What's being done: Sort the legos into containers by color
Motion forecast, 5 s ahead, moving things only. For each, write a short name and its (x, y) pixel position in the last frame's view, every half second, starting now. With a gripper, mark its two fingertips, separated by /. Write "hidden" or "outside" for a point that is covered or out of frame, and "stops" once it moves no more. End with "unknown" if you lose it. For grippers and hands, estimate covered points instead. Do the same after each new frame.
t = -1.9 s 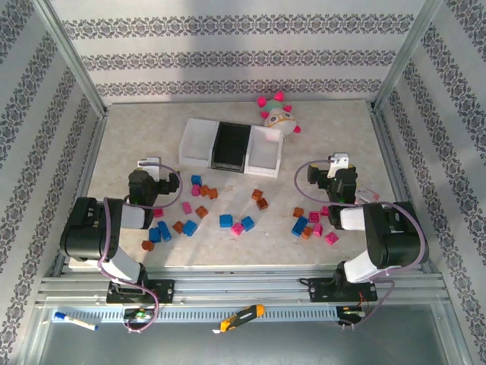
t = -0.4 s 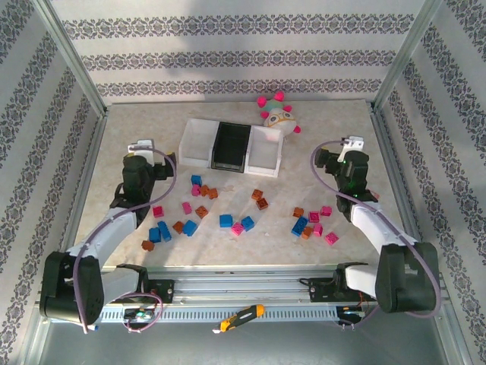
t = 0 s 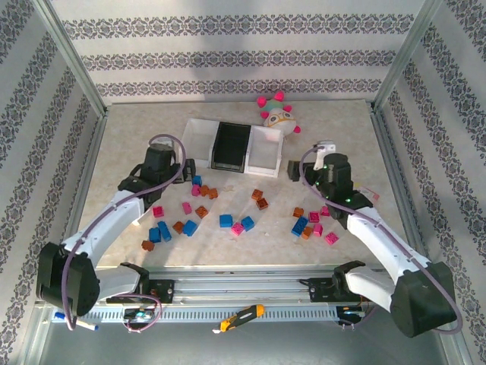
blue lego brick: (196, 180) (196, 180) (196, 180) hidden hidden (201, 144) hidden (196, 148) stops
robot's left gripper: (161, 167)/(188, 164) (185, 171)/(208, 171) (193, 178)/(202, 179) (192, 166)/(199, 166) (198, 130)/(205, 131) (192, 132)/(212, 134) (189, 145)/(213, 156) (204, 185)/(220, 207) (209, 191)/(223, 215) (210, 189)/(224, 212) (210, 187)/(226, 209)
robot's right gripper: (293, 161)/(320, 160) (262, 179)/(286, 171) (262, 176)/(286, 169) (259, 174)/(283, 166) (251, 166)/(275, 158) (258, 167)/(284, 160) (254, 187)/(278, 180) (245, 193)/(265, 185) (252, 197)/(262, 192) (251, 190)/(259, 186) (254, 151)/(262, 149)

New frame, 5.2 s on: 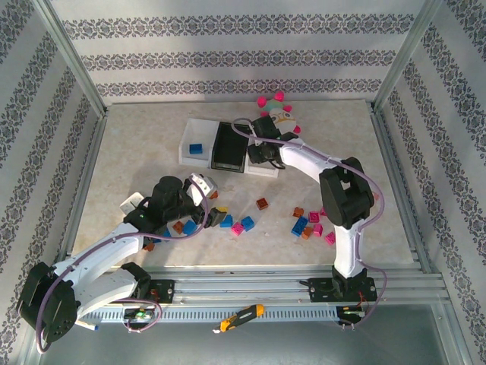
pink lego brick: hidden (187, 208) (187, 208) (187, 208) hidden hidden hidden (236, 144) stops
orange lego brick: (298, 212) (298, 212) (298, 212) (298, 212) (298, 212) (298, 212) (298, 212) (298, 212) (297, 212) (296, 213) (289, 204)
robot's left gripper: (209, 186)/(226, 208) (188, 174)/(214, 185) (173, 201)/(197, 194) (180, 211)/(192, 206) (185, 205)/(190, 204) (212, 144)/(217, 143) (226, 139)/(234, 137) (218, 139)/(242, 139) (240, 161)/(258, 179) (249, 172)/(260, 195) (245, 176)/(257, 199)
robot's right gripper: (254, 154)/(263, 152) (246, 154)/(268, 146) (235, 170)/(256, 158) (235, 171)/(255, 158) (236, 173)/(255, 160) (242, 169)/(262, 157) (259, 167)/(281, 159) (287, 168)/(311, 169) (288, 193)/(309, 196) (285, 208)/(302, 212) (286, 209)/(296, 211)

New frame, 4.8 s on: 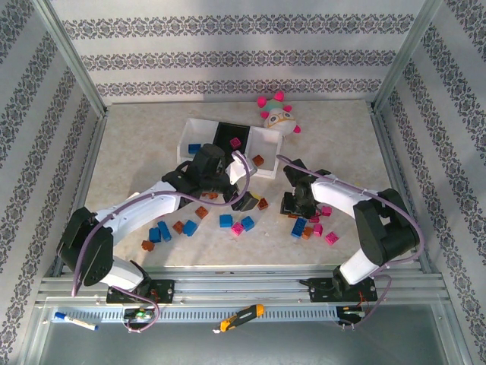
orange lego brick: (295, 213) (281, 190) (267, 167) (258, 154) hidden hidden hidden hidden (260, 151) stops
robot's left gripper: (248, 175)/(259, 198) (238, 179)/(252, 201) (229, 182)/(246, 202) (217, 176)/(240, 189) (172, 192)/(198, 188) (152, 217)/(173, 210) (153, 217)/(167, 212) (158, 211)/(165, 209) (186, 172)/(193, 171) (220, 144)/(227, 143) (222, 139)/(240, 139)
robot's right gripper: (286, 213)/(298, 215) (278, 185)/(286, 186) (259, 148)/(265, 149) (252, 143)/(273, 142) (239, 161)/(260, 151) (227, 167)/(247, 155) (227, 167)/(247, 154) (229, 167)/(249, 154) (239, 161)/(261, 151) (253, 163)/(276, 154) (264, 160)/(288, 154)

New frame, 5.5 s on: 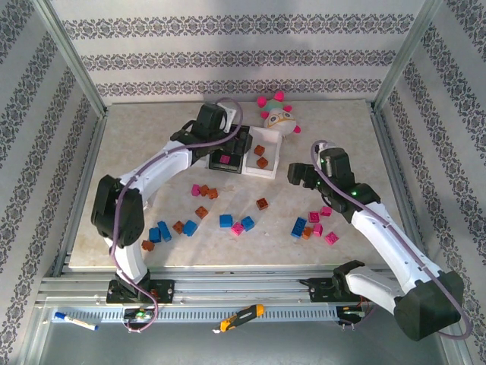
pink lego brick: (326, 211) (326, 211) (326, 211) (325, 211) hidden hidden hidden (235, 154) (235, 158) stops
orange lego brick: (201, 211) (201, 211) (201, 211) (201, 211) (201, 211) (201, 211) (201, 211) (201, 211) (201, 211) (201, 211) (206, 201)
robot's left gripper: (223, 134)/(247, 141) (260, 164)/(274, 185) (265, 169)/(277, 192) (263, 172)/(274, 195) (251, 171)/(266, 193) (228, 172)/(247, 192) (210, 171)/(233, 189) (205, 172)/(229, 189) (191, 185)/(218, 191) (187, 203)/(209, 201) (192, 213)/(207, 208)
robot's right gripper: (294, 168)/(319, 171) (317, 192)/(342, 199) (318, 211)/(335, 215) (321, 209)/(328, 211) (303, 176)/(309, 177) (252, 142)/(259, 141) (231, 135)/(237, 135) (225, 133)/(240, 131) (246, 152)/(264, 149) (254, 163)/(271, 159) (254, 163)/(271, 159)

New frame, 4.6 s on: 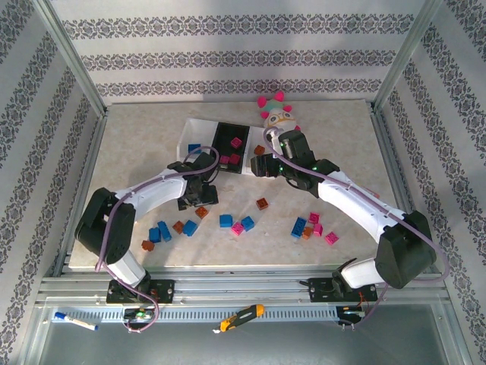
orange lego brick: (260, 151) (260, 151) (260, 151) (260, 151) (260, 151) (260, 151) (258, 155) (255, 161) stops
orange lego brick: (201, 211) (207, 199) (213, 186) (223, 174) (241, 161) (258, 149) (261, 145) (261, 145) (260, 144) (260, 144) hidden
robot's left gripper: (189, 205)/(210, 201) (193, 213)/(207, 209) (199, 210)/(205, 208) (222, 159)/(228, 156) (253, 137)/(259, 135) (257, 136)/(266, 134) (250, 131)/(273, 129) (235, 145)/(258, 152) (216, 177)/(234, 194) (211, 183)/(229, 203) (210, 186)/(228, 206)
robot's right gripper: (254, 163)/(271, 159) (254, 162)/(271, 159) (259, 161)/(276, 158) (271, 155)/(290, 153) (282, 157)/(302, 155) (285, 161)/(306, 160) (286, 166)/(307, 165) (290, 174)/(311, 176) (262, 201)/(281, 197) (255, 205)/(265, 201) (257, 194)/(263, 192)

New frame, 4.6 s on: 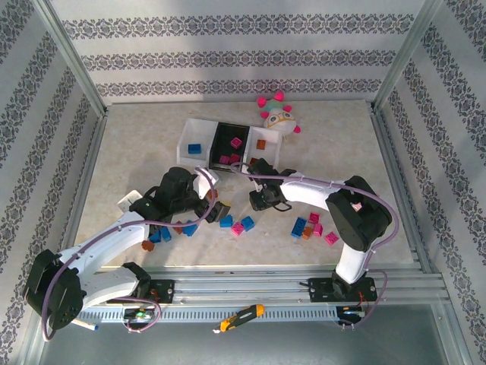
robot's left gripper: (211, 185)/(229, 205) (210, 186)/(228, 206) (208, 187)/(226, 207) (207, 185)/(226, 204) (197, 182)/(222, 191) (183, 189)/(210, 185) (176, 220)/(202, 215) (162, 238)/(181, 230) (164, 235)/(178, 228) (162, 230)/(173, 223) (162, 233)/(171, 227)
robot's right gripper: (257, 204)/(264, 202) (256, 188)/(262, 186) (253, 146)/(260, 145) (251, 147)/(265, 144) (251, 140)/(273, 135) (254, 158)/(277, 150) (253, 159)/(275, 151) (247, 160)/(268, 152) (246, 159)/(267, 152) (245, 159)/(266, 152) (241, 161)/(262, 154)

